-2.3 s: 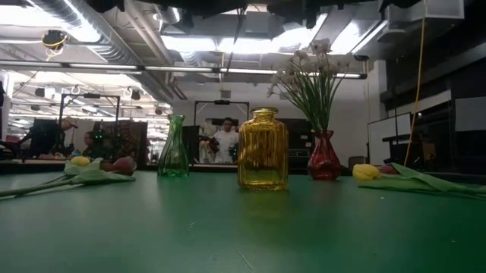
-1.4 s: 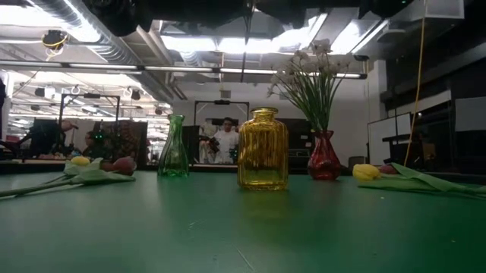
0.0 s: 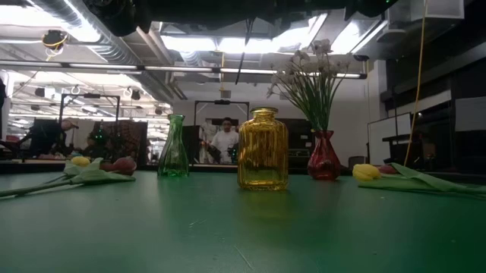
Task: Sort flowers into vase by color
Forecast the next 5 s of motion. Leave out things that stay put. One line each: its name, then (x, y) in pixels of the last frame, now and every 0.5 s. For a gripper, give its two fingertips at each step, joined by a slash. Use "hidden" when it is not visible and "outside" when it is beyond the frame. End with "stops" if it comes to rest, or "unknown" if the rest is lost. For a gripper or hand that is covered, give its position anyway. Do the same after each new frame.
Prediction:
white flower bunch: (249, 23) (249, 23) (249, 24) (252, 26) (255, 27) (290, 24) (315, 29) (317, 36) (313, 43) (313, 47) (317, 53)
white flower bunch: (313, 86) (313, 86) (313, 86) (313, 86) (313, 86) (313, 86) (313, 86) (311, 89) (309, 93) stops
robot's left gripper: (250, 15)/(250, 14) (250, 15)/(250, 15) (249, 16)/(250, 15) (248, 26)/(258, 25) (240, 24)/(253, 21) (237, 32)/(250, 31) (236, 34)/(249, 34) (236, 39)/(248, 40) (235, 44)/(247, 45) stops
robot's right gripper: outside/(239, 8) (237, 6)/(240, 10) (238, 9)/(239, 9) (239, 15)/(240, 16) (241, 18)/(241, 18) outside (304, 33)/(304, 33) (301, 46)/(301, 46) (300, 58)/(301, 58) (303, 68)/(304, 68) (307, 73)/(307, 74)

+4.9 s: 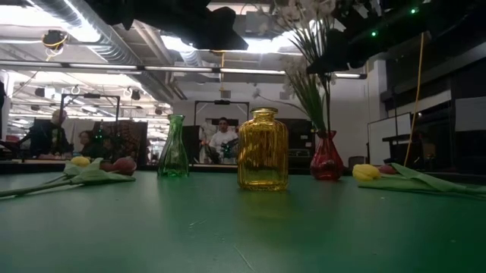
white flower bunch: (316, 52) (322, 61) (326, 70) (323, 78) (321, 80) (323, 82) stops
white flower bunch: (307, 94) (308, 90) (311, 87) (313, 89) (315, 89) (319, 91) stops
red glass vase: (327, 159) (330, 159) (334, 159) (336, 159) stops
robot's left gripper: (234, 47)/(246, 48) (233, 50)/(245, 50) (233, 49)/(245, 50) (232, 50)/(244, 51) (231, 52)/(243, 53) (231, 52)/(243, 53) (231, 52)/(243, 53) (230, 54)/(242, 56) (220, 56)/(231, 53) (179, 84)/(195, 74) (133, 117)/(158, 108)
robot's right gripper: (306, 72)/(307, 72) (310, 84)/(311, 84) (316, 95)/(317, 95) (315, 106)/(316, 106) (316, 107)/(317, 107) (315, 112)/(321, 111) (322, 102)/(328, 102) (332, 88)/(337, 90) (346, 87)/(351, 90) (347, 90)/(352, 92) (349, 93)/(353, 95)

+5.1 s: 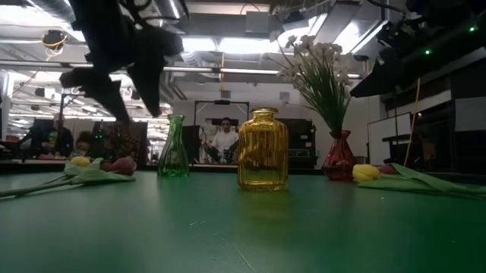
robot's left gripper: (128, 125)/(155, 118) (103, 154)/(135, 152) (100, 167)/(129, 170) (114, 168)/(122, 169) (117, 171)/(117, 171) (142, 135)/(142, 135) (131, 141)/(131, 141) (110, 148)/(121, 148) (110, 155)/(132, 157) (109, 166)/(125, 168) (111, 169)/(121, 171)
robot's right gripper: (349, 93)/(353, 95) (350, 96)/(353, 98) (351, 98)/(355, 100) (351, 97)/(354, 100) (351, 97)/(353, 100) (351, 97)/(353, 100) (351, 97)/(353, 101) (354, 101)/(356, 104) stops

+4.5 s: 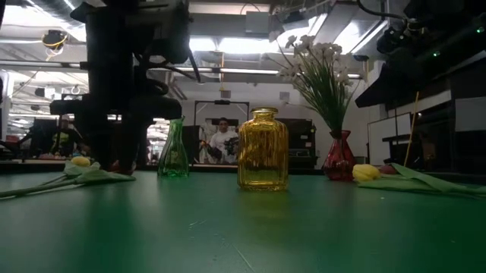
red tulip: (85, 177) (88, 177) (91, 177) (98, 167) (138, 108) (208, 35) (219, 8) (219, 9) (218, 11) hidden hidden
yellow tulip: (67, 171) (61, 170) (55, 169) stops
robot's left gripper: (109, 166)/(125, 168) (111, 169)/(121, 171) (114, 177)/(121, 178) (126, 171)/(126, 171) (187, 75)/(187, 75) outside outside outside outside outside outside
robot's right gripper: (354, 102)/(356, 105) (354, 102)/(356, 105) (354, 101)/(356, 105) (351, 91)/(351, 98) (340, 35)/(335, 48) outside/(287, 16) outside outside outside outside outside

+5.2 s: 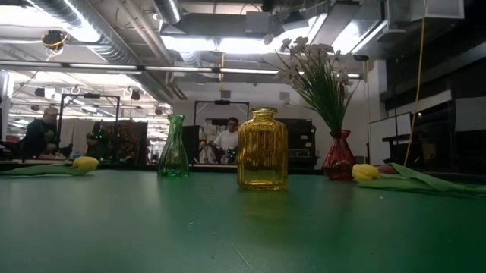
white flower bunch: (323, 83) (323, 83) (323, 83) (323, 84) (323, 85) (324, 86) (324, 86) (325, 86) (325, 85) (330, 81) (342, 76)
red tulip: hidden hidden hidden (189, 41) (188, 50) (186, 63) (184, 74) (179, 84) (174, 93) stops
robot's left gripper: outside outside outside outside/(143, 2) (128, 2)/(141, 6) (126, 5)/(139, 9) (126, 5)/(139, 9) (126, 5)/(139, 9) (126, 5)/(139, 9) (128, 7)/(142, 9) (133, 13)/(146, 14)
robot's right gripper: outside (195, 8)/(195, 8) (191, 25)/(191, 26) (189, 31)/(189, 31) (187, 46)/(187, 46) (183, 68)/(184, 69) (180, 68)/(186, 74) (180, 82)/(188, 88) (196, 81)/(204, 85) (312, 81)/(318, 83) (418, 95)/(434, 95)

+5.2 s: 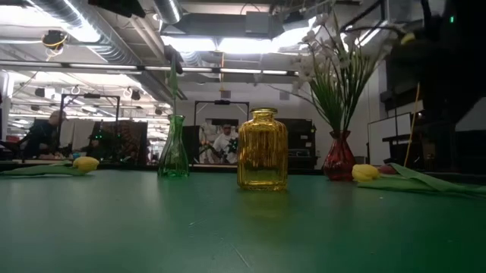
red tulip: (427, 177) (427, 177) (427, 177) (426, 177) (425, 175) (406, 146) (371, 105) (334, 73) (285, 44) (283, 9) hidden
robot's right gripper: (426, 124)/(447, 127) (400, 162)/(421, 169) (399, 171)/(421, 175) (404, 185)/(418, 187) (416, 184)/(417, 184) (384, 142)/(384, 142) (348, 103)/(348, 103) (285, 55)/(285, 55) outside outside outside

